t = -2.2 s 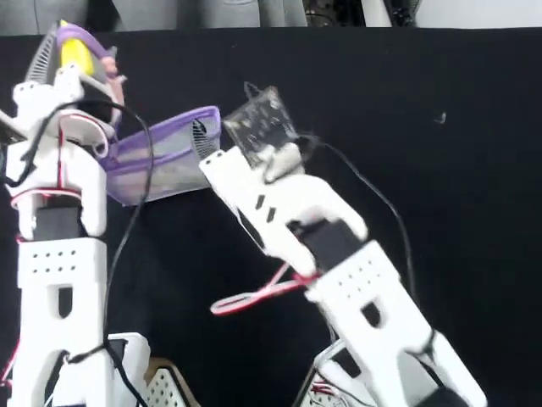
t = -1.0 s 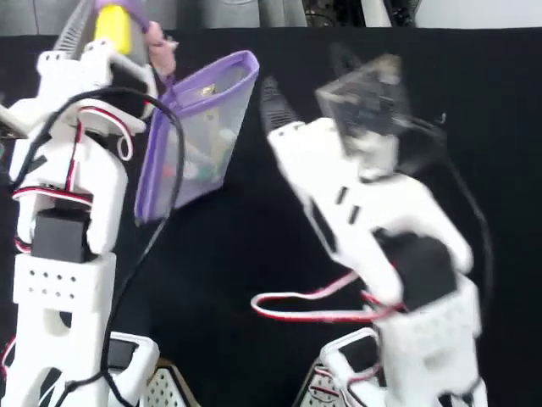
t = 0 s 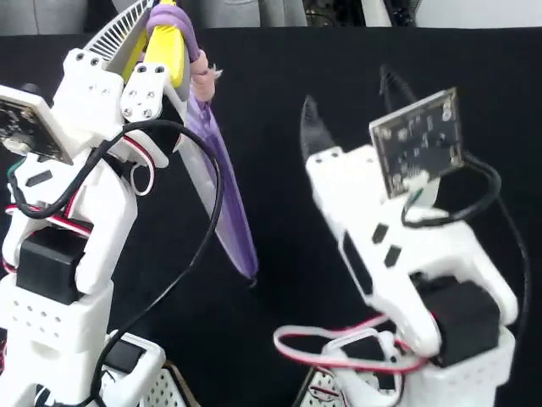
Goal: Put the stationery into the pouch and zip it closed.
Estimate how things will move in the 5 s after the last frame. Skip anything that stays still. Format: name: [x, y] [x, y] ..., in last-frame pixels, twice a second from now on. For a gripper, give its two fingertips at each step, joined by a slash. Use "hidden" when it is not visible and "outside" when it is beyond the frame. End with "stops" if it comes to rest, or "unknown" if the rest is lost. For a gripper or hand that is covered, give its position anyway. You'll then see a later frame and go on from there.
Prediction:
purple mesh zipper pouch: [215, 185] [217, 188] [214, 186] [211, 184] [202, 185] [192, 181] [196, 191] [193, 199] [152, 227] [127, 257] [140, 223]
left gripper: [156, 0]/[169, 0] [158, 0]/[171, 0] [160, 0]/[171, 0] [161, 0]/[172, 0] [131, 4]/[141, 4] [52, 19]/[60, 19] [0, 57]/[0, 57] [0, 92]/[0, 90] outside outside [0, 0]/[0, 0]
right gripper: [307, 96]/[384, 65] [247, 176]/[302, 133] [231, 179]/[277, 132] [215, 181]/[253, 130] [207, 192]/[221, 164] [219, 190]/[229, 179] [227, 198]/[238, 187] [246, 197]/[257, 186] [284, 194]/[294, 183] [283, 188]/[296, 176] [258, 194]/[291, 156]

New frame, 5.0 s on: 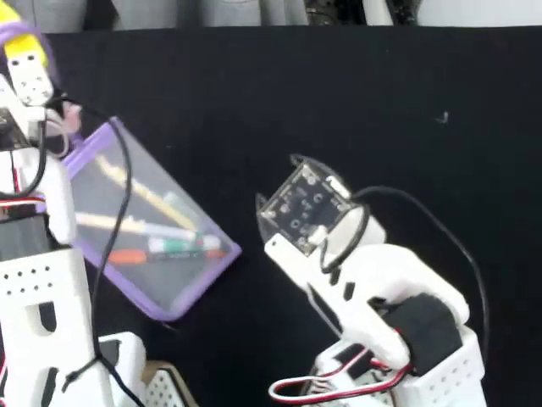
purple mesh zipper pouch: [140, 223] [167, 227] [150, 217] [180, 195] [176, 201] [186, 197] [201, 193] [208, 192] [206, 184] [196, 190] [194, 192]
left gripper: [0, 0]/[0, 0] [10, 0]/[61, 0] [30, 0]/[83, 0] [72, 0]/[122, 0] [121, 0]/[167, 0] [231, 0]/[270, 0] [275, 0]/[314, 1] [275, 0]/[317, 2] [38, 0]/[85, 0] [0, 0]/[8, 0] [0, 0]/[1, 0]
right gripper: [258, 194]/[291, 156] [299, 172]/[341, 140] [287, 195]/[329, 163] [274, 210]/[324, 173] [213, 239]/[259, 188] [191, 255]/[233, 199] [198, 238]/[230, 200] [217, 200]/[236, 192] [227, 207]/[244, 197] [228, 213]/[242, 202] [228, 214]/[241, 203]

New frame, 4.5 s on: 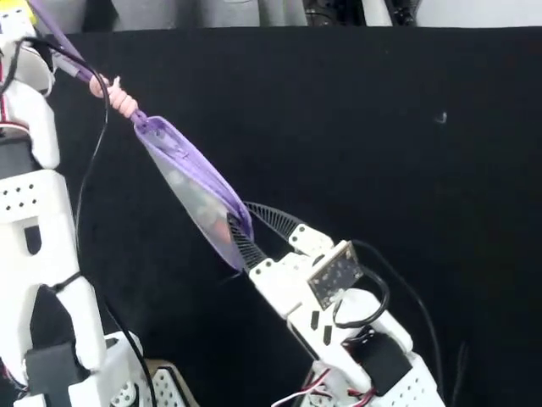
purple mesh zipper pouch: [196, 190] [194, 192] [125, 185] [85, 182] [144, 165] [147, 164] [150, 163] stops
left gripper: [0, 0]/[8, 0] [0, 0]/[1, 0] outside outside [148, 0]/[195, 0] [99, 84]/[132, 84] [49, 168]/[69, 167] [0, 253]/[7, 251] [95, 220]/[102, 220] [110, 231]/[116, 231] [105, 236]/[112, 236]
right gripper: [228, 213]/[242, 202] [228, 214]/[241, 203] [232, 215]/[239, 209] [232, 215]/[238, 209] [270, 192]/[275, 188] [287, 179]/[292, 176] [303, 166]/[309, 164] [319, 153]/[326, 152] [340, 175]/[347, 174] [345, 216]/[353, 215] [347, 230]/[354, 228]

